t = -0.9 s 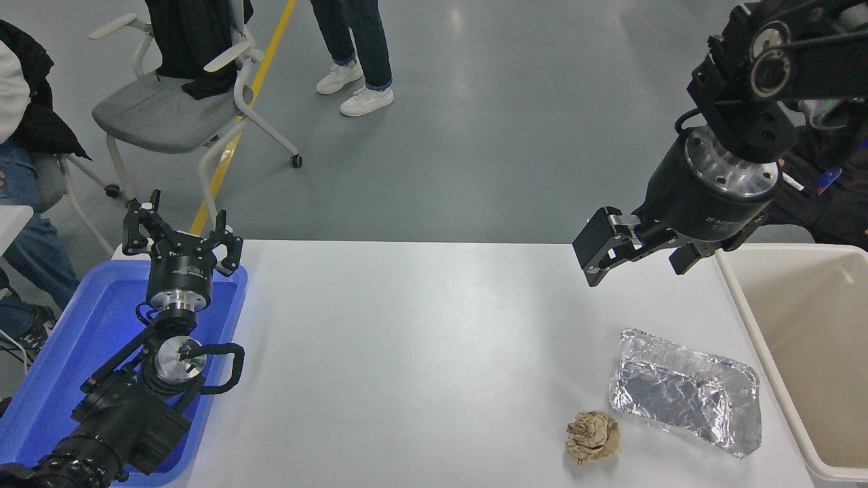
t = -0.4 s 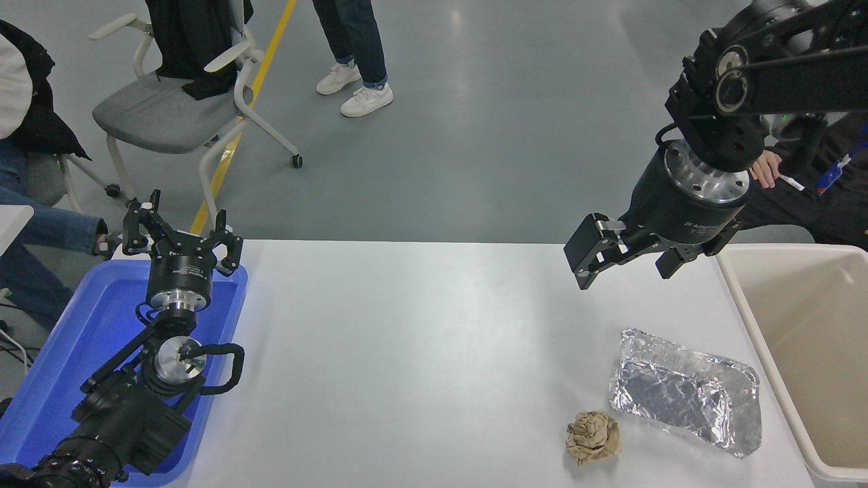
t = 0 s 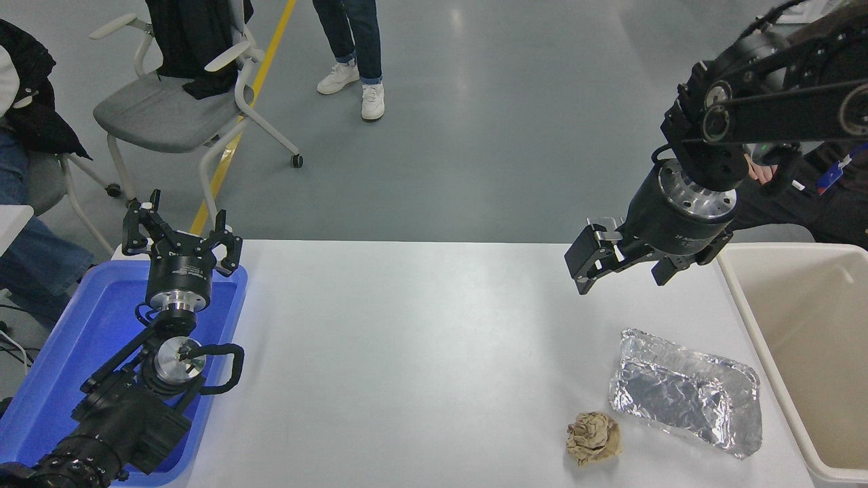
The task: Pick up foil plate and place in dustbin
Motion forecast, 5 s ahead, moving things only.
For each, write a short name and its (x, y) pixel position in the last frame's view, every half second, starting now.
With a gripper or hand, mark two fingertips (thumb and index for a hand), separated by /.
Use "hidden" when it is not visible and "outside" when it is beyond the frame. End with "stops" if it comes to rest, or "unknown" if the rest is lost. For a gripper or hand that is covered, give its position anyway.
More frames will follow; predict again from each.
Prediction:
crinkled foil plate: (685, 392) (685, 392) (685, 392) (686, 392) (687, 393) (689, 392) (692, 368) (733, 285) (769, 227) (849, 236) (859, 299)
left hand: (773, 172)/(766, 183) (781, 172)/(774, 185) (781, 171)/(774, 186) (782, 171)/(774, 186) (783, 171)/(774, 186) (790, 170)/(782, 184) (823, 162)/(818, 174) (844, 138)/(849, 152) (846, 138)/(840, 147) (794, 209)/(797, 223) (779, 227)/(795, 240)
right hand: outside outside outside outside outside outside (850, 178)/(845, 192) (854, 152)/(850, 164) outside outside outside
robot's right gripper: (592, 290)/(663, 282) (705, 329)/(774, 327) (767, 386)/(838, 394) (748, 400)/(814, 412) (748, 412)/(772, 417) (748, 414)/(748, 414) (756, 373)/(756, 373) (820, 262)/(820, 262) outside outside outside

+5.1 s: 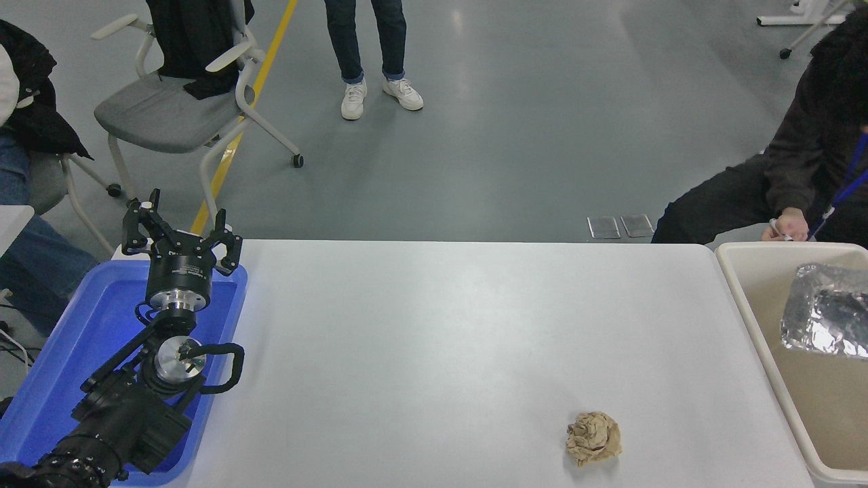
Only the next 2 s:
crinkled foil plate: (857, 313) (827, 366) (806, 404) hidden hidden
left hand: (779, 228)/(796, 240) (787, 173)/(801, 187) (808, 150)/(819, 166) (803, 165)/(810, 180) (784, 171)/(777, 184)
robot's right gripper: outside outside outside (823, 280)/outside (713, 276)/(787, 280)

